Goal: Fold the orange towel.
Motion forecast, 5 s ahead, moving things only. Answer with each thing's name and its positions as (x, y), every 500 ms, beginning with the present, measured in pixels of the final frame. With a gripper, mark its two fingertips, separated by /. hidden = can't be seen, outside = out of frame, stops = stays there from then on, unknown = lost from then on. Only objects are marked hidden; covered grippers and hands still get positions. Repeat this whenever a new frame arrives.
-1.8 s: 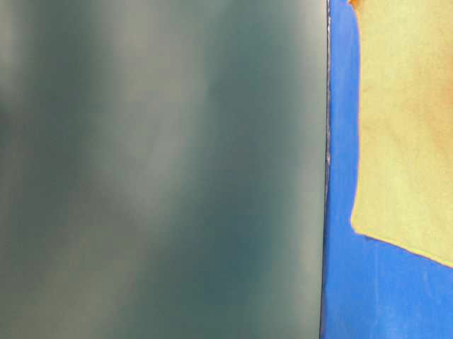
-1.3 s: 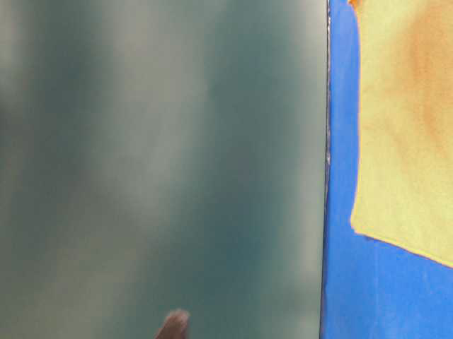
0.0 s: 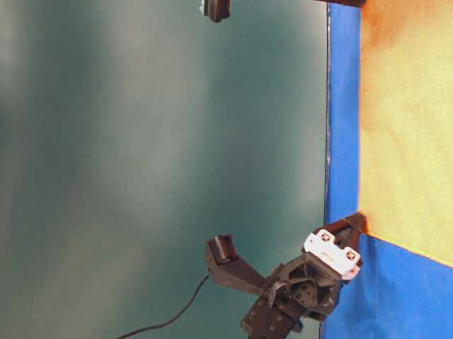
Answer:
orange towel: (407, 128) (408, 127) (390, 124) (390, 124) (416, 131) (431, 132) (432, 130) stops
robot's left gripper: (344, 224)/(354, 211) (361, 217)/(364, 215) (314, 218)/(316, 216) (318, 220)/(321, 219) (391, 242)/(395, 243) (451, 263)/outside (451, 262)/outside (412, 258)/outside (346, 245)/(370, 245) (384, 237)/(411, 232) (405, 241)/(432, 236)
robot's right gripper: (360, 11)/outside (358, 10)/(353, 3) (319, 6)/outside outside outside outside outside outside outside outside outside

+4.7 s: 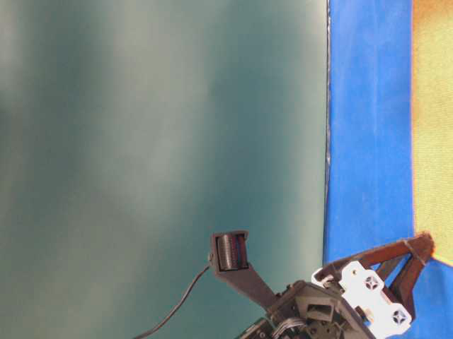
orange towel: (433, 129) (433, 129) (429, 130) (407, 137) (374, 139) (360, 130) (359, 113) (357, 95) (349, 30) (384, 46) (393, 84)
robot's left gripper: (402, 243)/(431, 238) (413, 241)/(431, 238) (430, 239)/(433, 238) (352, 246)/(354, 246) (279, 251)/(280, 251) (275, 233)/(277, 234) (280, 116)/(282, 116) (272, 57)/(276, 56) outside outside outside
robot's right gripper: outside outside outside outside outside outside (254, 89)/(249, 82) (242, 129)/(237, 121) (242, 67)/(236, 60) (271, 97)/(265, 90) (297, 153)/(289, 147)

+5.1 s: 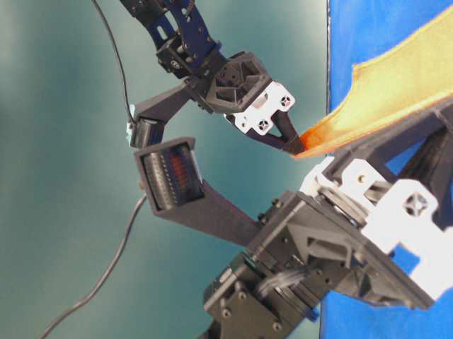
orange towel: (393, 92) (393, 97) (398, 106) (404, 115) (404, 115) (404, 115) (404, 115) (404, 115) (405, 114) (404, 113) (400, 113)
robot's left gripper: outside outside (384, 212)/(436, 238) (269, 277)/(284, 301) (246, 335)/outside (245, 336)/outside (254, 229)/(267, 222) (307, 188)/(324, 168) (340, 183)/(357, 165) (354, 172)/(356, 170) (324, 169)/(326, 167)
robot's right gripper: (297, 155)/(288, 149) (303, 149)/(290, 139) (287, 135)/(264, 116) (264, 48)/(246, 41) outside outside (303, 20)/(290, 7) (346, 68)/(329, 47) (368, 81)/(353, 60) (369, 77)/(363, 69) (348, 76)/(342, 68)

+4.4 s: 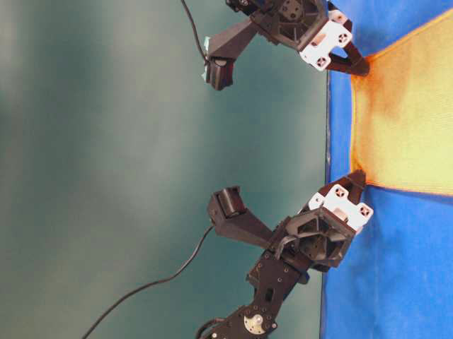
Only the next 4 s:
orange towel: (405, 113) (400, 113) (396, 113) (407, 109) (422, 103) (426, 104) stops
robot's left gripper: (354, 172)/(356, 171) (337, 171)/(339, 169) (327, 169)/(329, 167) (320, 184)/(322, 184) (394, 195)/(398, 196) outside (435, 187)/outside (307, 237)/(341, 263) outside
robot's right gripper: (367, 76)/(361, 69) (359, 75)/(354, 67) (338, 79)/(332, 72) (338, 68)/(331, 62) (408, 28)/(397, 24) outside outside/(444, 20) outside/(308, 3) outside

